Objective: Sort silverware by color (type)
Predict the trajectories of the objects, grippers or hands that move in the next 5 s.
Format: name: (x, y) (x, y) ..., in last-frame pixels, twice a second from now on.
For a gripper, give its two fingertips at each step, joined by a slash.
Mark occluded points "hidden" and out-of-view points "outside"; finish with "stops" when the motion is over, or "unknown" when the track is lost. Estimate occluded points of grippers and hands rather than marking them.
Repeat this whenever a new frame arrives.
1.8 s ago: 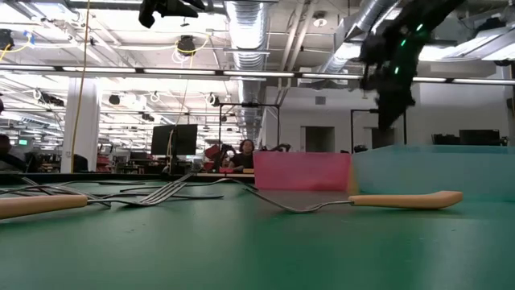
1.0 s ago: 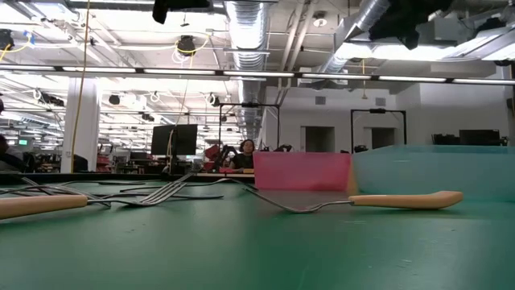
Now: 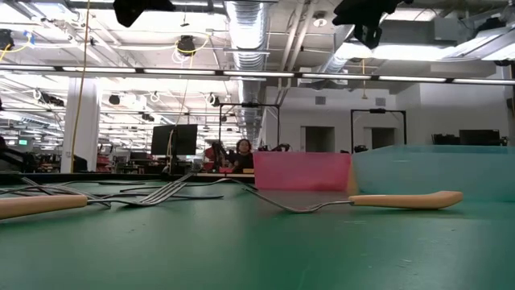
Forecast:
all-metal fork: (193, 185) (193, 185) (193, 185) (193, 185) (193, 185) (193, 185) (194, 185) (195, 141) (203, 37) hidden (209, 2)
robot's left gripper: (175, 8)/outside (166, 17)/(166, 5) (175, 94)/(179, 89) (186, 136)/(186, 138) (174, 172)/(174, 175) (161, 188)/(161, 193) (153, 204)/(153, 205) (165, 165)/(165, 165) (200, 39)/(200, 38) outside outside
robot's right gripper: (334, 12)/(333, 21) (347, 3)/(344, 14) (365, 46)/(363, 55) (363, 47)/(360, 56) (360, 48)/(359, 57) (360, 48)/(359, 57) (360, 48)/(359, 57) (359, 47)/(358, 56) (324, 17)/(323, 27) outside outside

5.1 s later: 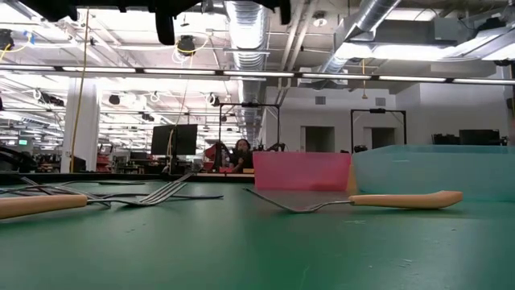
all-metal fork: (209, 2) (212, 2) (212, 2) (231, 14) (284, 40) (343, 86) (403, 132) hidden hidden hidden hidden
robot's left gripper: outside outside outside (217, 4)/outside (216, 20)/(217, 5) (216, 24)/(216, 9) (215, 29)/(216, 13) (213, 37)/(215, 22) (213, 37)/(215, 22) (213, 38)/(215, 23) (212, 40)/(214, 26)
robot's right gripper: outside outside outside outside (285, 41)/(286, 42) (377, 84)/(378, 85) (442, 143)/(442, 143) (456, 176)/(455, 176) (474, 193)/(472, 192) (487, 198)/(483, 197) (487, 199)/(483, 198)

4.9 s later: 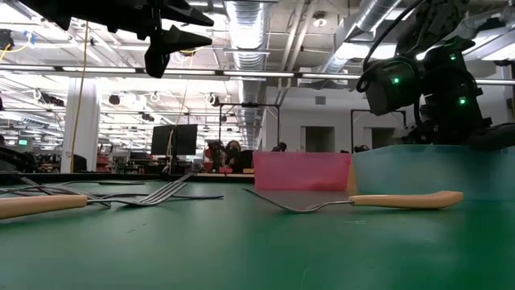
robot's left gripper: (212, 41)/(214, 26) (212, 40)/(214, 26) (212, 40)/(214, 26) (212, 40)/(214, 26) (211, 44)/(213, 30) (211, 46)/(213, 33) (197, 62)/(198, 47) (152, 61)/(151, 47) (55, 49)/(41, 25) outside outside
robot's right gripper: (487, 199)/(483, 198) (490, 201)/(481, 198) (486, 197)/(473, 193) (456, 173)/(448, 173) (445, 182)/(445, 182) (439, 180)/(437, 180) (398, 143)/(396, 144) (364, 93)/(363, 95) (364, 89)/(363, 91) stops

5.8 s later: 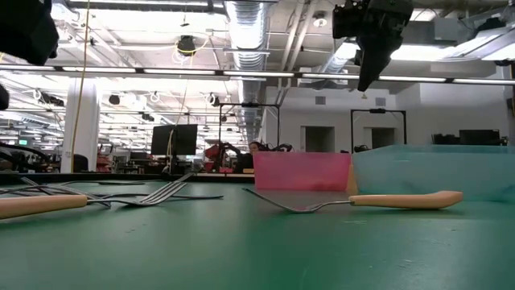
fork with wooden handle: (79, 201) (79, 201) (79, 202) (83, 203) (97, 205) stops
robot's right gripper: (361, 88)/(361, 90) (361, 88)/(360, 90) (361, 88)/(360, 90) (356, 87)/(356, 89) (340, 76)/(339, 79) outside outside outside outside outside outside

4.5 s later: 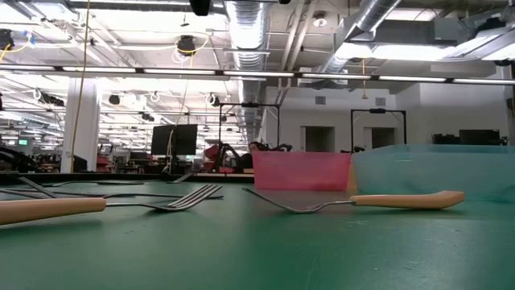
fork with wooden handle: hidden hidden (265, 25) (282, 77) (282, 132) (282, 151) hidden hidden hidden hidden hidden
robot's left gripper: outside outside (218, 13)/outside (206, 29)/(212, 2) (199, 40)/(206, 14) (198, 42)/(205, 17) (196, 45)/(203, 20) (195, 46)/(203, 22) (195, 46)/(203, 22) (195, 46)/(203, 22) (192, 50)/(199, 26)
robot's right gripper: outside outside (257, 6)/(258, 11) (276, 74)/(279, 76) (271, 136)/(274, 137) (278, 162)/(282, 163) (287, 169)/(290, 170) (294, 185)/(298, 185) (293, 185)/(300, 186) (290, 185)/(298, 186) (283, 162)/(293, 164)

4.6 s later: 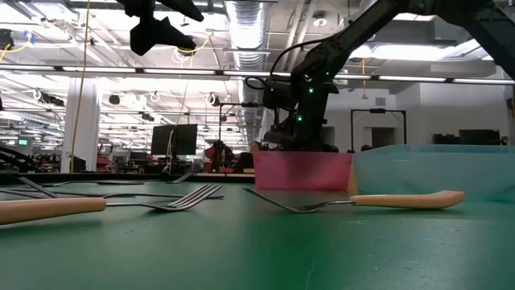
all-metal fork: (44, 193) (44, 193) (44, 193) (44, 193) (44, 193) (44, 193) (44, 193) (44, 193) (44, 193) (49, 185) (53, 177)
robot's left gripper: (195, 46)/(203, 22) (191, 50)/(199, 26) (179, 59)/(185, 36) (141, 88)/(148, 71) (97, 88)/(89, 68) (48, 110)/(6, 95) (22, 144)/outside (6, 180)/outside outside (10, 180)/(9, 180) (39, 177)/(29, 177)
robot's right gripper: (290, 184)/(299, 185) (280, 154)/(290, 156) (279, 87)/(286, 91) (307, 41)/(313, 46) (338, 0)/(342, 8) outside/(342, 4) stops

